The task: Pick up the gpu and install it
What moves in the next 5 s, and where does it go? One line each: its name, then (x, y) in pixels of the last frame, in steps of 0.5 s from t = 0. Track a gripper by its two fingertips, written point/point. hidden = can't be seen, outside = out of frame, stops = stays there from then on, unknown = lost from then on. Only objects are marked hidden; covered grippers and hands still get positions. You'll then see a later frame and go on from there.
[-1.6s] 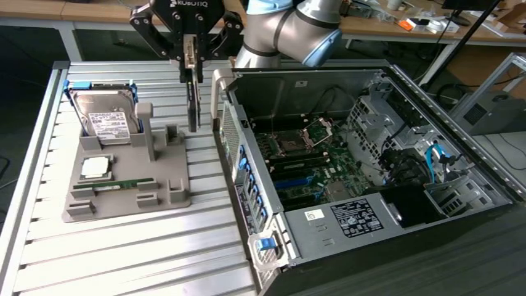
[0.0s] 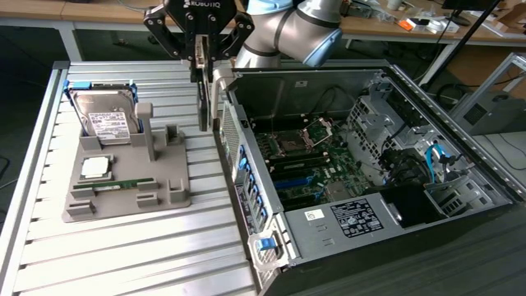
graphics card: (203, 86) (206, 86) (210, 86) (213, 86) (217, 85) (220, 85) (222, 85) (225, 85) (228, 85) (231, 85) (233, 85)
gripper: (207, 77)/(195, 77) (210, 77)/(199, 77) (214, 77)/(202, 77) (217, 77)/(205, 77) (219, 77)/(208, 77) (222, 77)/(211, 77) (225, 77)/(213, 77) (228, 77)/(217, 76) (230, 76)/(219, 76) (234, 76)/(223, 76) (236, 76)/(225, 76)

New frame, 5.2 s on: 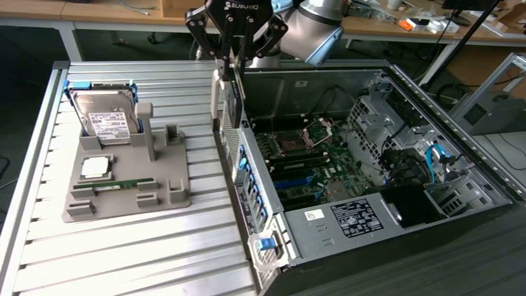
graphics card: (234, 85) (238, 85) (241, 85) (245, 85) (248, 85) (251, 86) (254, 86) (256, 87) (259, 88) (261, 89) (263, 90)
gripper: (237, 76)/(226, 76) (240, 76)/(230, 76) (243, 76)/(233, 76) (246, 76)/(236, 76) (249, 76)/(239, 76) (252, 77)/(242, 77) (255, 77)/(244, 77) (257, 78)/(247, 78) (260, 79)/(250, 79) (263, 80)/(252, 80) (265, 80)/(254, 80)

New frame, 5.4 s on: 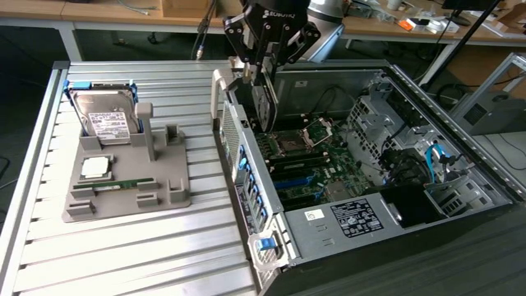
graphics card: (264, 90) (266, 91) (268, 92) (271, 92) (274, 93) (277, 93) (280, 94) (283, 94) (286, 95) (290, 96) (293, 97)
gripper: (267, 81)/(256, 81) (269, 82)/(258, 82) (272, 82)/(261, 82) (274, 83)/(264, 83) (277, 83)/(267, 83) (280, 84)/(270, 84) (283, 84)/(273, 84) (285, 85)/(275, 85) (290, 85)/(280, 85) (292, 86)/(283, 86) (295, 87)/(285, 87)

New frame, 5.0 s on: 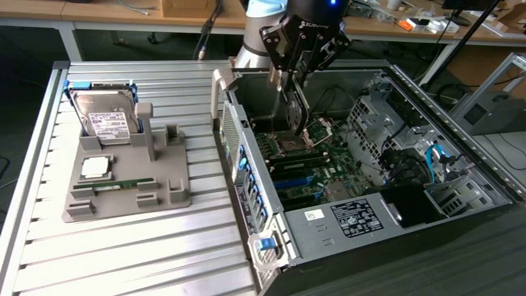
graphics card: (293, 97) (295, 98) (297, 98) (299, 99) (300, 99) (302, 100) (303, 100) (305, 100) (306, 101) stops
gripper: (295, 87)/(285, 87) (297, 87)/(287, 87) (300, 88)/(290, 88) (302, 88)/(292, 88) (303, 88)/(294, 88) (305, 89)/(296, 89) (306, 89)/(297, 89) (308, 89)/(299, 89) stops

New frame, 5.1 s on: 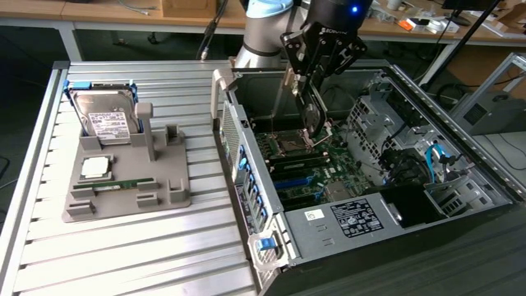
graphics card: (309, 102) (310, 102) (312, 103) (313, 103) (314, 104) (315, 104) (316, 105) stops
gripper: (312, 90)/(303, 90) (313, 91)/(304, 91) (314, 91)/(305, 91) (315, 92)/(306, 92) (316, 92)/(308, 92) (318, 93)/(309, 93) (319, 93)/(310, 94) stops

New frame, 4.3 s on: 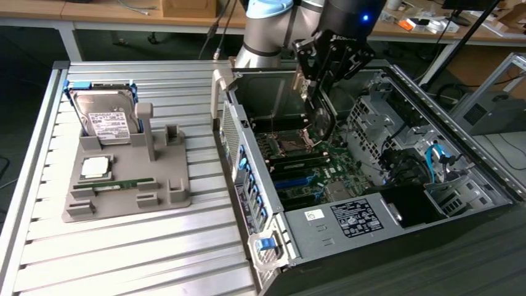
graphics card: (318, 106) (319, 107) (319, 107) (320, 108) (322, 108) (323, 108) (324, 109) (325, 110) stops
gripper: (321, 95)/(312, 95) (322, 95)/(313, 95) (323, 96)/(314, 96) (324, 96)/(315, 96) (325, 97)/(316, 97) (326, 98)/(318, 98) (328, 99)/(319, 99) (329, 100)/(321, 100) stops

